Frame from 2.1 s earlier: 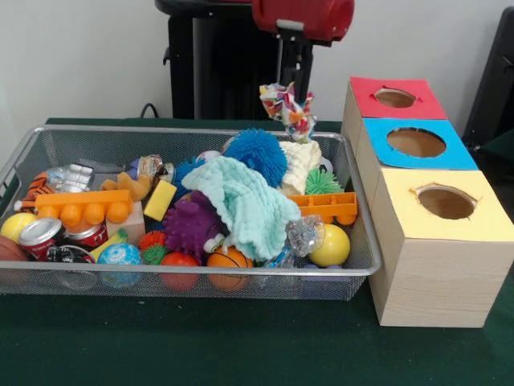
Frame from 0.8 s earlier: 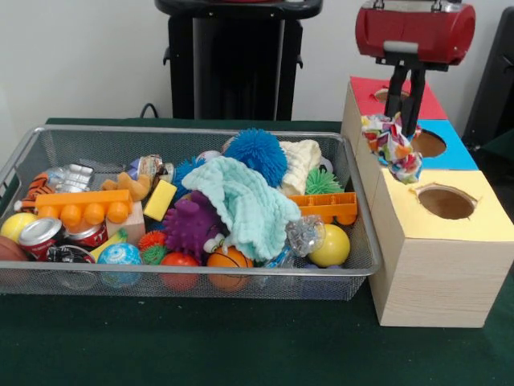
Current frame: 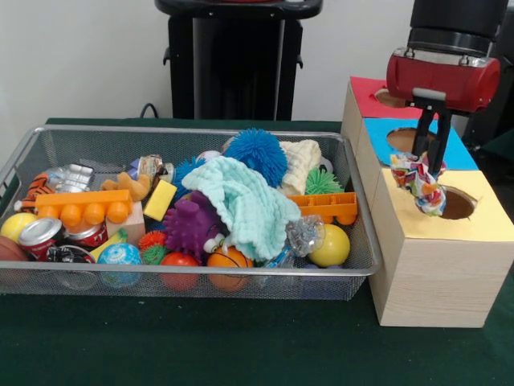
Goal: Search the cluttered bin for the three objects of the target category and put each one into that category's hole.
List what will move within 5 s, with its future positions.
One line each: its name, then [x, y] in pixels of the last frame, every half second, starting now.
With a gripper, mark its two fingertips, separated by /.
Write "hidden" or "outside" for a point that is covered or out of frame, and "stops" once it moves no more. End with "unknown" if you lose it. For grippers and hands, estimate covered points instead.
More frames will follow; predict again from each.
crumpled multicolored paper: [419, 183] [422, 183] [424, 182] [447, 179] [442, 188] hidden hidden hidden hidden hidden hidden
gripper: [415, 167]/[415, 167] [419, 166]/[419, 166] [418, 166]/[418, 166] [442, 162]/[442, 162] [450, 160]/[450, 160] [469, 165]/[432, 156] [468, 164]/[432, 156] [438, 162]/[403, 153] [313, 149]/[283, 138] [177, 137]/[156, 125] [122, 155]/[106, 142]

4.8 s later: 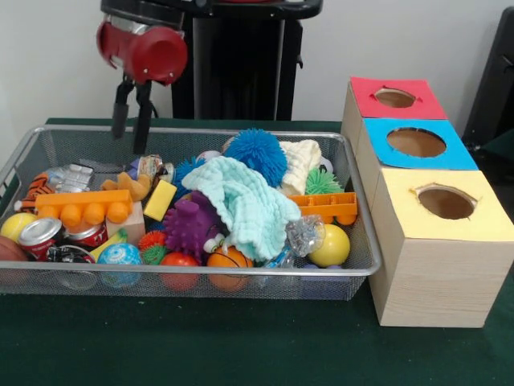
long orange toy brick: [84, 207] [84, 207] [84, 207] [84, 207] [85, 203] [84, 205] [83, 205] [80, 201] [77, 196] [74, 196] [73, 196]
gripper: [122, 154]/[106, 141] [110, 179]/[94, 166] [104, 195]/[88, 182] [119, 217]/[103, 204] [129, 235]/[112, 223] [154, 241]/[136, 228] [148, 223]/[129, 210] [134, 210]/[116, 196] [127, 204]/[109, 190] [132, 204]/[114, 189] [150, 193]/[131, 178]

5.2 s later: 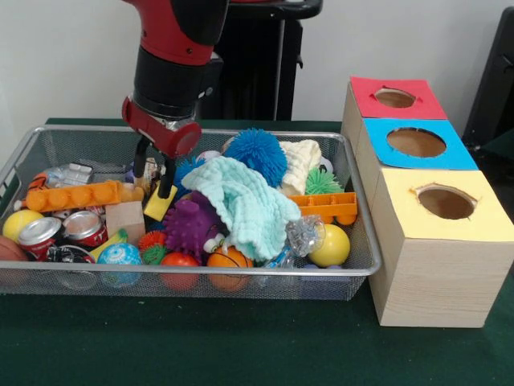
long orange toy brick: [73, 196] [73, 196] [73, 196] [73, 196] [73, 196] [70, 192] [65, 186] [62, 180] [55, 172] stops
tan plush bear: [124, 192] [124, 192] [124, 192] [124, 192] [124, 192] [120, 191] [116, 188] [114, 184] [113, 179] stops
gripper: [153, 191]/[134, 176] [134, 188]/[115, 172] [95, 210]/[80, 194] [91, 238]/[78, 223] [94, 244]/[81, 229] [93, 228]/[79, 213] [89, 217]/[76, 201] [85, 213]/[72, 197] [91, 182]/[79, 166] [102, 150]/[90, 133] [99, 169]/[86, 153]

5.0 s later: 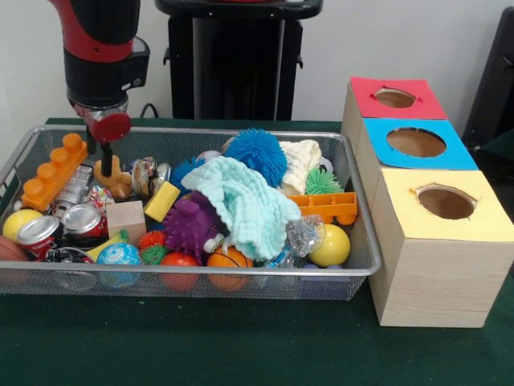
crumpled multicolored paper: [96, 204] [96, 204] [96, 205] [97, 207] [97, 208] [97, 209] [94, 212] [94, 213] [95, 214] [93, 220] [82, 207]
tan plush bear: [113, 179] [113, 179] [114, 179] [116, 184] [117, 187] [117, 187] [118, 190] stops
crushed clear plastic bottle: [69, 180] [69, 180] [68, 180] [63, 179] stops
red soda can: [84, 226] [84, 226] [84, 226] [85, 228] [85, 229] [85, 229] [84, 231] [84, 231] [85, 231] [87, 236] [89, 239]
gripper: [99, 169]/[86, 153] [102, 179]/[90, 163] [100, 180]/[88, 164] [101, 191]/[89, 176] [103, 204]/[91, 189] [103, 205]/[91, 190] [100, 213]/[90, 199] [97, 214]/[97, 213] [98, 213]/[98, 212] [96, 212]/[95, 211] [84, 198]/[83, 197]

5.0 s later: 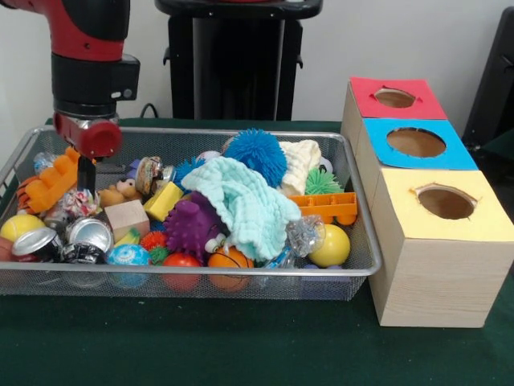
crumpled multicolored paper: [81, 206] [75, 196] [63, 161] [125, 133] [253, 143] [347, 138] [418, 135] [437, 149] [406, 172] [388, 184] [426, 184]
red soda can: [89, 239] [85, 235] [80, 235] stops
gripper: [82, 197]/[82, 196] [75, 186]/[74, 186] [65, 156]/[64, 156] [110, 127]/[109, 126] [231, 137]/[229, 137] [335, 143]/[333, 142] [400, 125]/[398, 125] [426, 140]/[424, 140] [391, 164]/[389, 164] [372, 174]/[370, 174] [414, 173]/[412, 173]

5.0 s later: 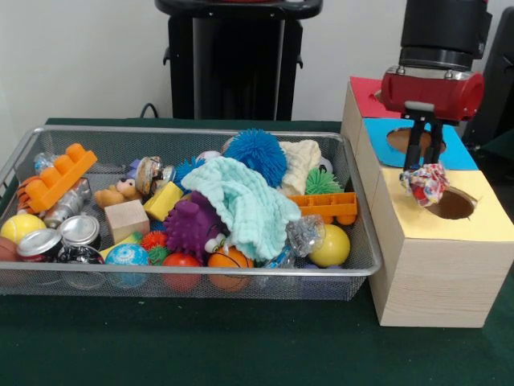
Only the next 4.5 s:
crumpled multicolored paper: [424, 184] [443, 184] [432, 191] [437, 191] [440, 195] stops
gripper: [407, 174]/[406, 174] [430, 173]/[428, 173] [418, 182]/[416, 181] [425, 181]/[423, 180] [430, 180]/[423, 178] [444, 181]/[413, 174] [438, 151]/[407, 145] [422, 109]/[411, 108] [416, 116]/[416, 116] [422, 140]/[422, 140]

